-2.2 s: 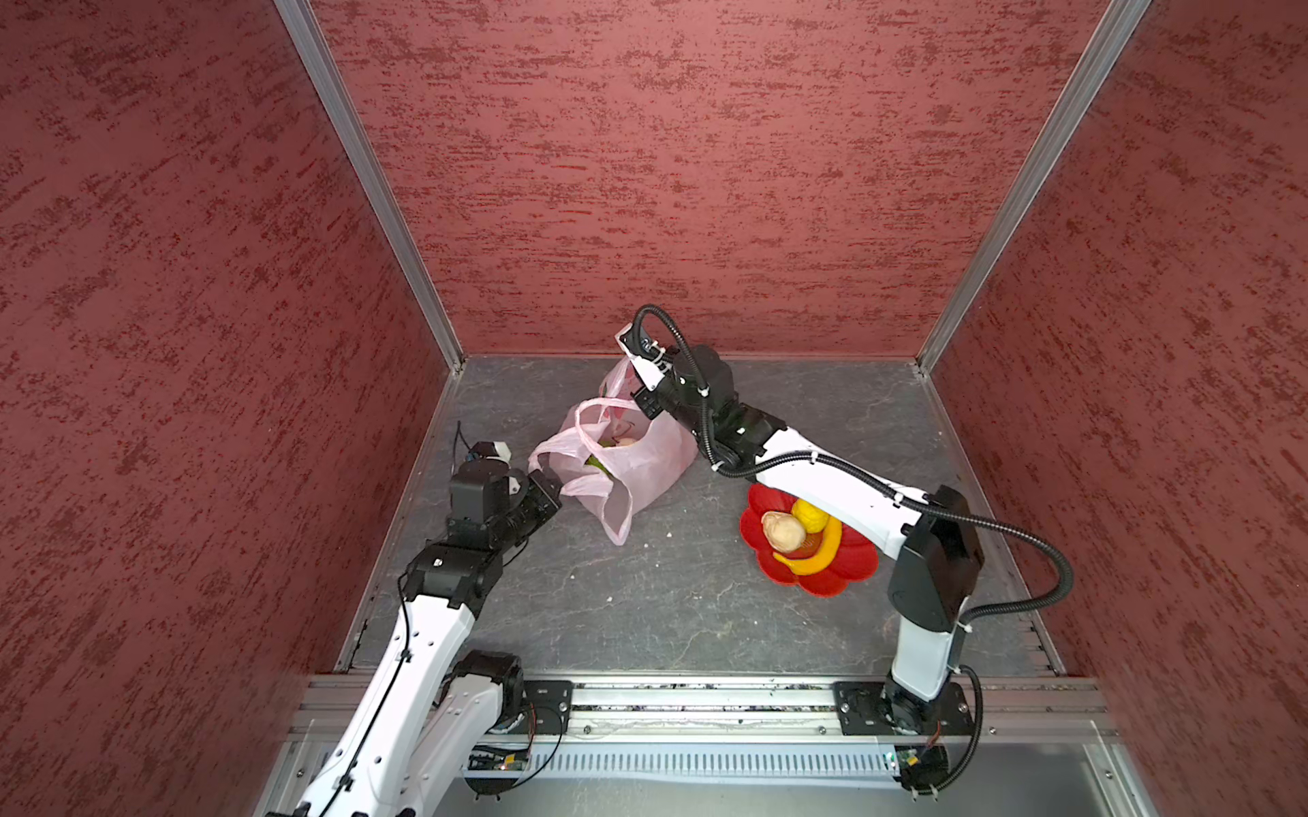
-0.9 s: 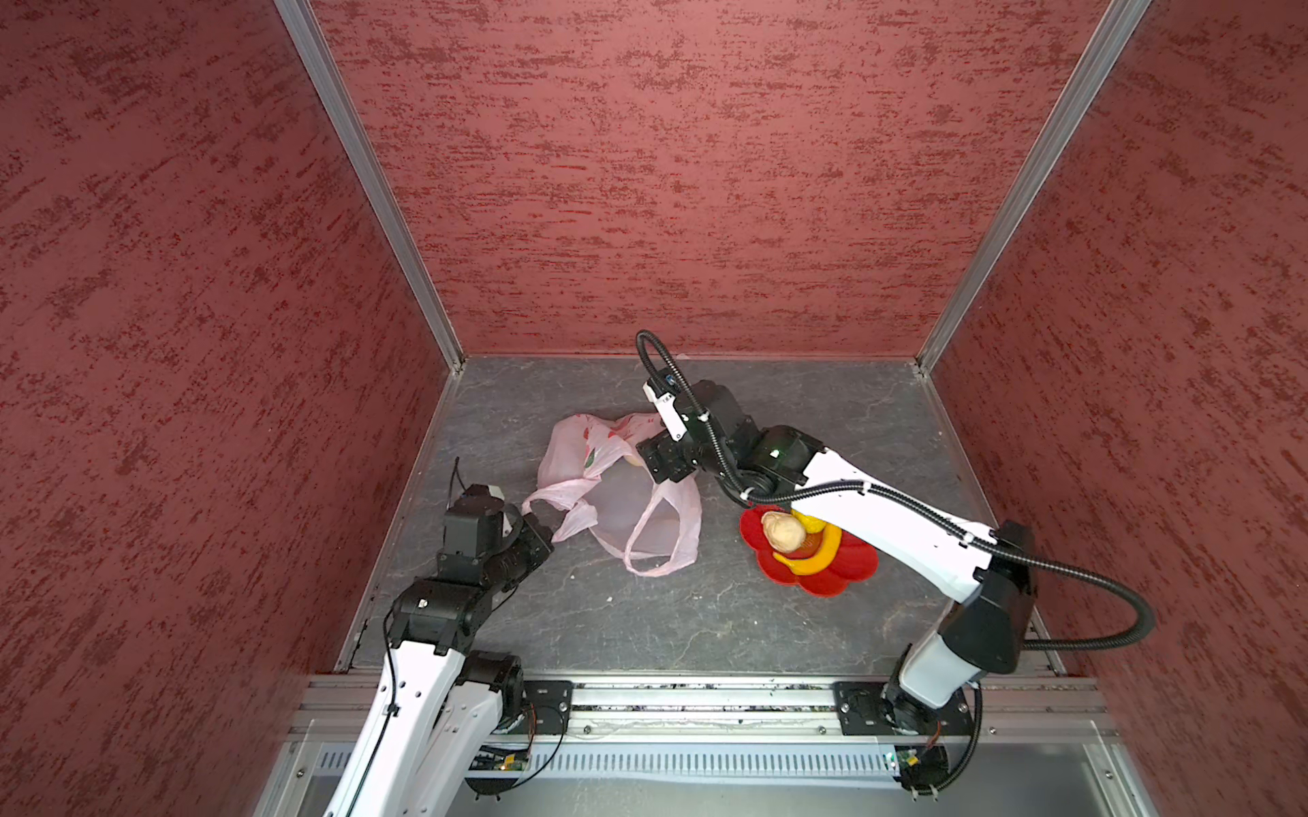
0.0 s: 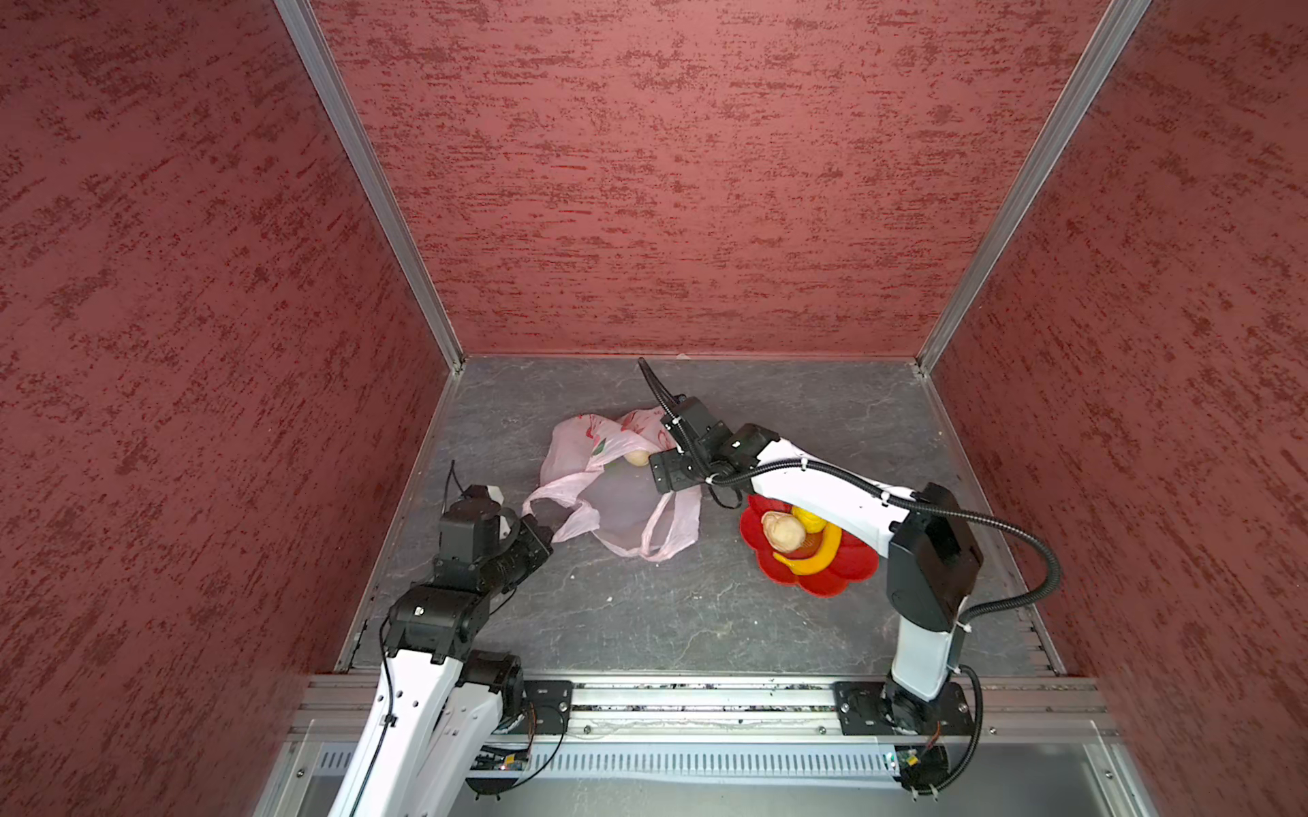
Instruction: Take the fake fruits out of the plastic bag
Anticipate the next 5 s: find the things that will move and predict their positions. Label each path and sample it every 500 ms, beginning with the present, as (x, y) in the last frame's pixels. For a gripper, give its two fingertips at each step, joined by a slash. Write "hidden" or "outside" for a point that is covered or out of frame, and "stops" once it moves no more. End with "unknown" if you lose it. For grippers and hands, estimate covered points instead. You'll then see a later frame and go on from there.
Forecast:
pink plastic bag: (617, 480) (619, 472) (620, 488) (624, 487) (632, 472) (629, 445) (638, 470) (643, 469) stops
green fake fruit: hidden hidden (621, 484) (619, 484) (615, 484) (613, 445) hidden hidden hidden hidden hidden
robot's left gripper: (551, 532)/(551, 532) (556, 528)/(556, 528) (565, 519)/(566, 519) (566, 531)/(567, 531) (561, 505)/(561, 505) (561, 465)/(561, 465) (569, 512)/(569, 512) (575, 527)/(575, 527) (578, 506)/(579, 505) (576, 491)/(576, 491) (570, 484)/(570, 484)
robot's right gripper: (657, 471)/(701, 458) (670, 437)/(675, 434) (645, 425)/(647, 424) (635, 427)/(636, 426) (644, 405)/(645, 404) (649, 402)/(654, 396) (676, 475)/(704, 453) (662, 498)/(682, 480) (622, 517)/(629, 510) (641, 504)/(647, 500) (646, 507)/(652, 502)

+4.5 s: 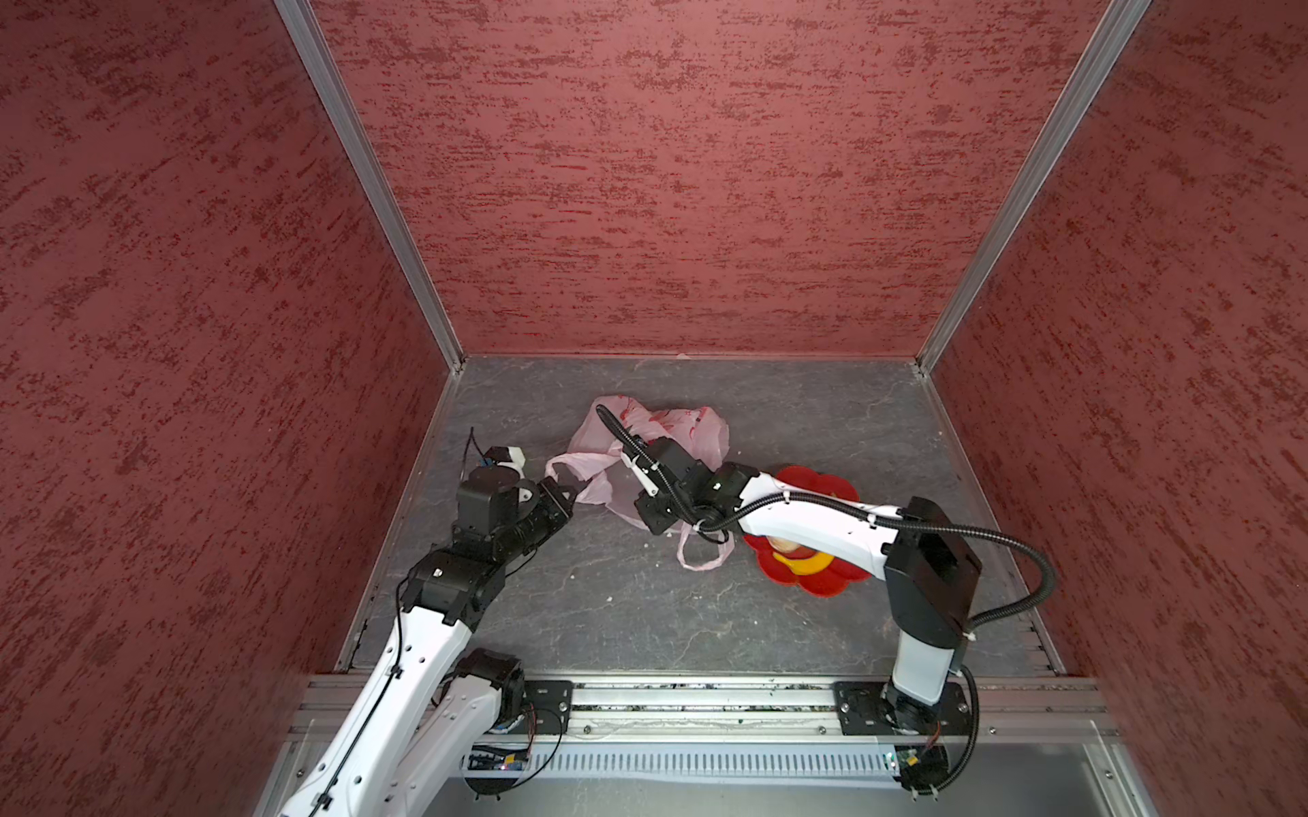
pink plastic bag: (650, 462) (650, 462) (650, 460) (651, 456) (654, 451) (660, 445) (666, 440) (670, 437) stops
robot's left gripper: (575, 490)/(575, 490) (569, 485)/(570, 484) (576, 509)/(576, 509) (577, 515)/(577, 515) (581, 513)/(581, 513) (595, 500)/(595, 500) stops
robot's right gripper: (641, 505)/(647, 500) (645, 505)/(652, 500) (625, 476)/(642, 469) (636, 449)/(666, 444) (643, 441)/(679, 437) (651, 427)/(689, 429) (658, 415)/(694, 424) (659, 419)/(691, 429) (661, 421)/(690, 431) stops

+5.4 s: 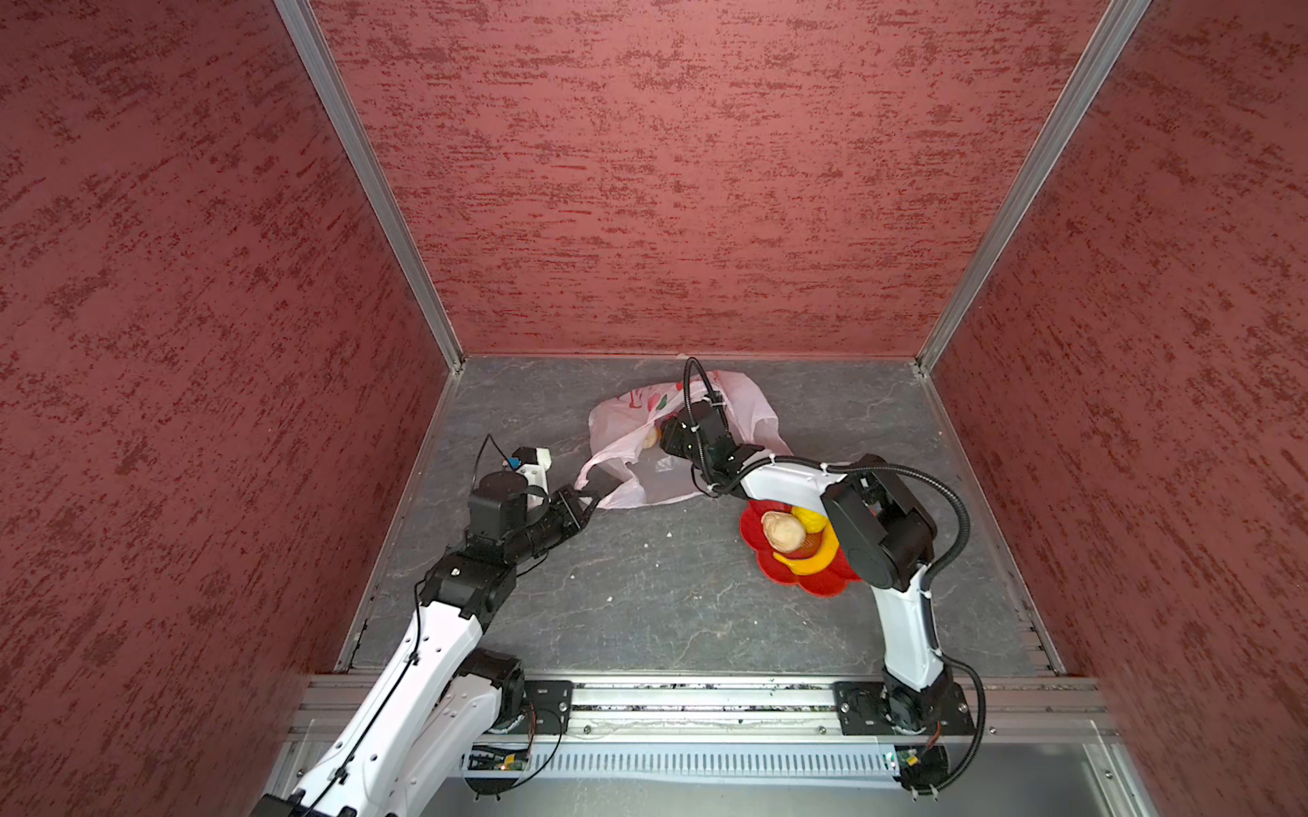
red fake apple: (670, 431) (668, 433) (667, 447) (682, 448) (704, 436) (796, 401) (847, 438) hidden hidden hidden hidden
robot's right gripper: (666, 423)/(688, 430) (660, 428)/(683, 433) (655, 446)/(678, 447) (665, 463)/(689, 461) (692, 440)/(718, 437) (776, 392)/(807, 392) (837, 433)/(869, 439) (812, 460)/(841, 466) (787, 478)/(813, 483) (775, 480)/(801, 485) (771, 484)/(796, 489)

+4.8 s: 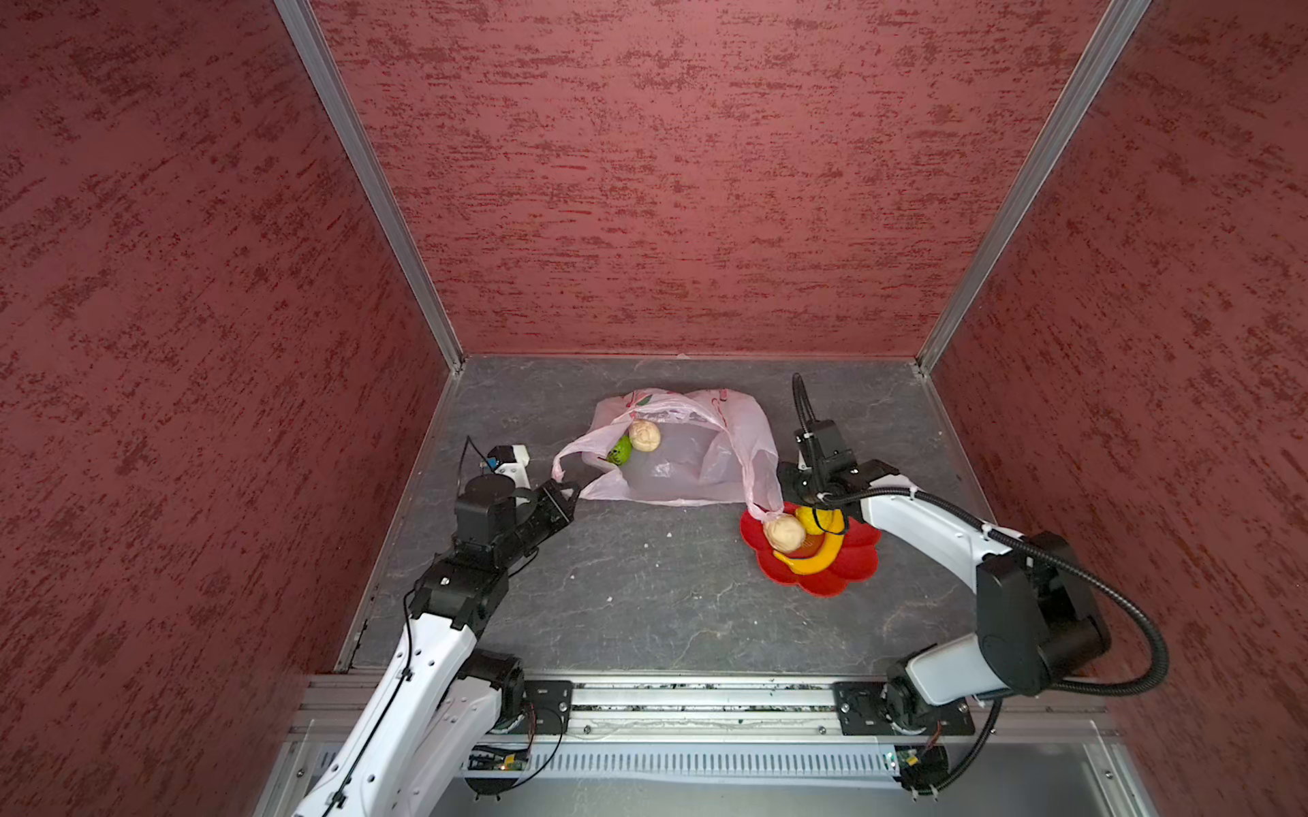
robot's right gripper: (771, 484)/(797, 489) (770, 486)/(796, 491) (770, 489)/(795, 494) (770, 489)/(795, 494) (766, 489)/(798, 495) (779, 468)/(812, 475) (762, 439)/(779, 436) (653, 473)/(662, 467) (651, 477)/(659, 471) (653, 475)/(663, 469) (641, 451)/(667, 445)

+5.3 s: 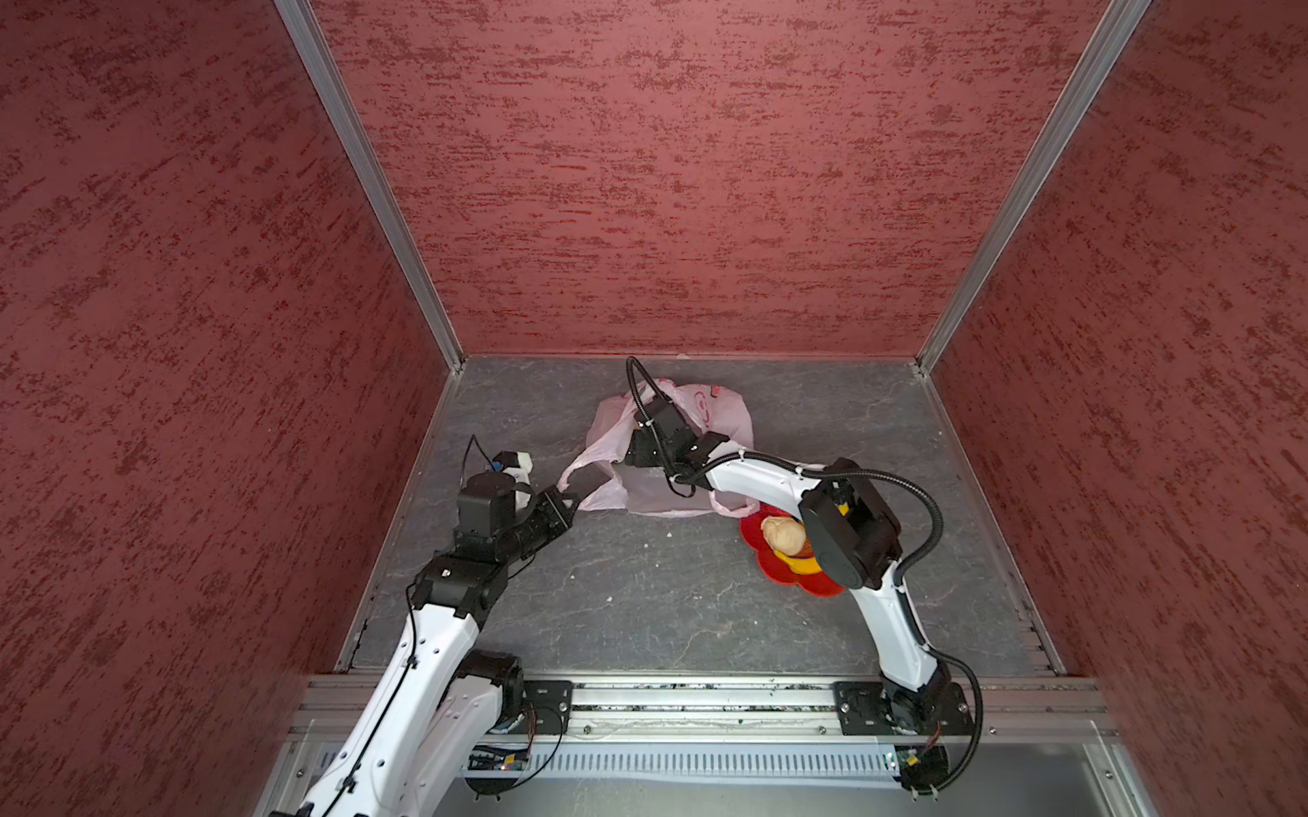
pink plastic bag: (666, 449) (664, 445) (664, 435) (662, 427) (663, 426) (664, 424) (664, 423) (671, 433) (678, 443) stops
robot's left gripper: (578, 498)/(578, 498) (579, 489)/(579, 489) (578, 470)/(578, 470) (581, 469)/(581, 468) (586, 467)/(586, 467) (588, 466)/(589, 465) (590, 469)/(590, 469) (589, 467)/(589, 467) (580, 482)/(580, 482) (576, 485)/(577, 485) (572, 470)/(573, 469)
robot's right gripper: (630, 440)/(666, 440) (629, 429)/(664, 435) (634, 423)/(669, 431) (626, 416)/(659, 424) (631, 409)/(660, 419) (638, 415)/(662, 424) (643, 417)/(657, 422) (651, 425)/(662, 430) (656, 452)/(669, 455) (648, 477)/(663, 476) (646, 487)/(660, 483)

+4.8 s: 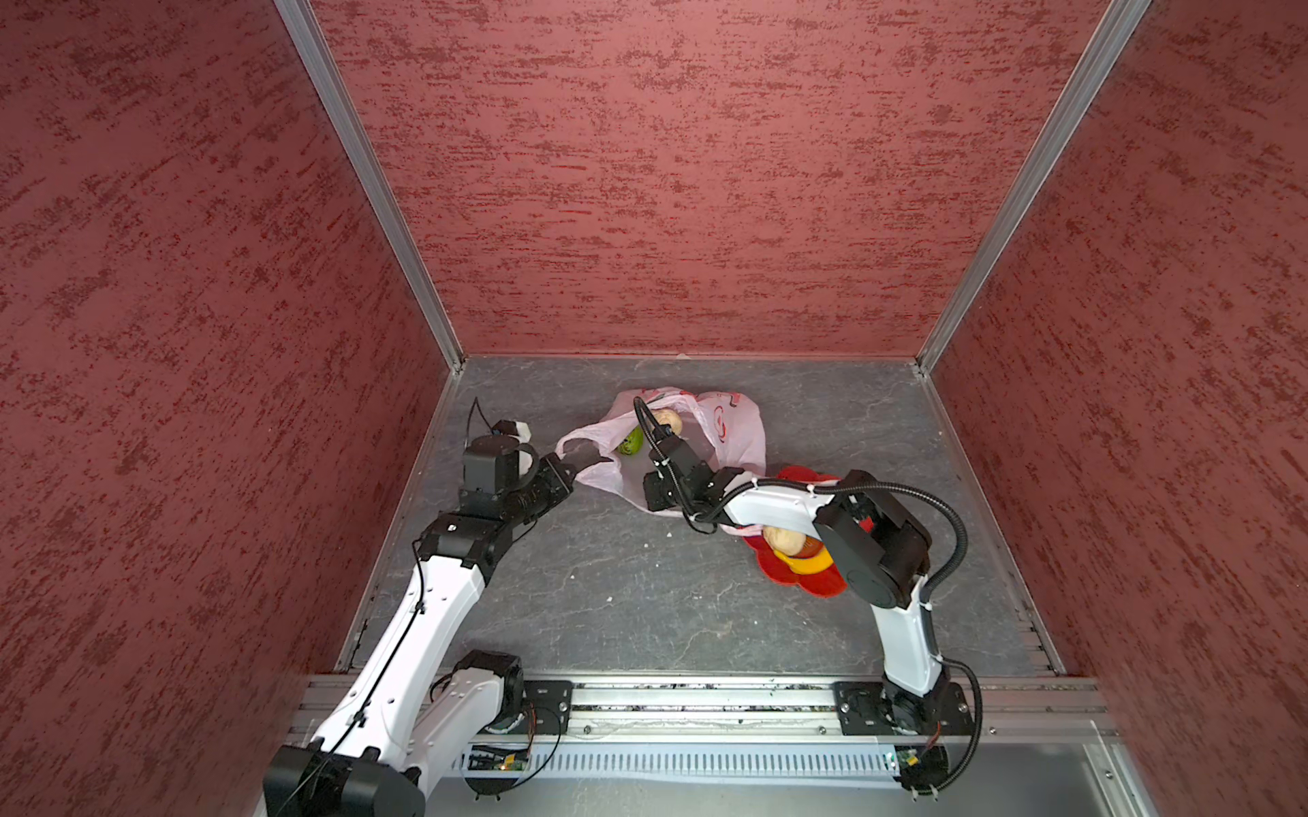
robot's left gripper: (575, 469)/(575, 469) (573, 474)/(574, 473) (581, 482)/(581, 482) (582, 487)/(582, 487) (582, 497)/(582, 497) (585, 507)/(585, 507) (585, 508)/(585, 508) (583, 504)/(583, 503) (576, 488)/(576, 487) stops
robot's right gripper: (645, 485)/(658, 482) (638, 459)/(654, 455) (643, 441)/(667, 439) (622, 428)/(650, 434) (611, 424)/(640, 435) (609, 428)/(637, 440) (610, 428)/(634, 439) (613, 432)/(636, 442) (623, 449)/(648, 456) (617, 445)/(643, 448) (625, 445)/(653, 444)

